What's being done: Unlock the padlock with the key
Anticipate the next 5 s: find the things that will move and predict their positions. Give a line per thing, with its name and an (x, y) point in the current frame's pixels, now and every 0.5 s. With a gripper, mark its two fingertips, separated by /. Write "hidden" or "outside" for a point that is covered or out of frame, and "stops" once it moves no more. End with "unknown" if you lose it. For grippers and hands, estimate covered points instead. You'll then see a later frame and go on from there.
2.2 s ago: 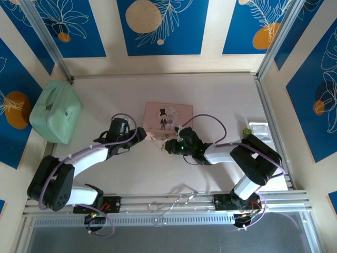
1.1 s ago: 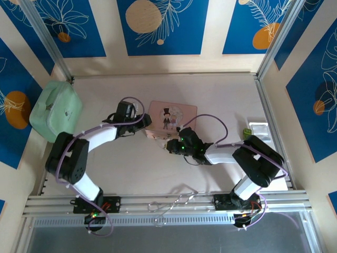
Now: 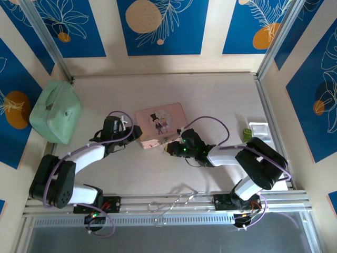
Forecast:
robot's left gripper: (135, 135)/(140, 132) (130, 138)/(138, 133) (139, 144)/(147, 139) (140, 144)/(147, 139) (141, 140)/(148, 136) (141, 137)/(148, 133) (136, 137)/(144, 133) (141, 141)/(148, 136) (142, 140)/(149, 135) stops

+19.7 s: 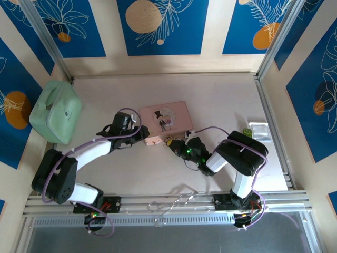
small blue padlock: (168, 141) (169, 141) (172, 143) (175, 145) (172, 158) (170, 165) stops
small silver key: (164, 145) (165, 144) (168, 147) (172, 151) (170, 165) (170, 173) stops
robot's left gripper: (142, 136)/(148, 133) (141, 136)/(147, 133) (141, 136)/(147, 133) (138, 136)/(147, 132) (132, 120)/(142, 117) (129, 132)/(139, 128) (119, 117)/(133, 114) (89, 123)/(109, 121) (88, 125)/(106, 121) (97, 120)/(115, 120) (97, 119)/(115, 119)
robot's right gripper: (170, 142)/(170, 143) (171, 141)/(171, 141) (174, 141)/(174, 141) (176, 147)/(177, 147) (171, 169)/(171, 169) (172, 164)/(178, 166) (190, 139)/(202, 141) (221, 130)/(241, 134) (233, 132)/(252, 140) (218, 121)/(236, 122) (217, 119)/(235, 120)

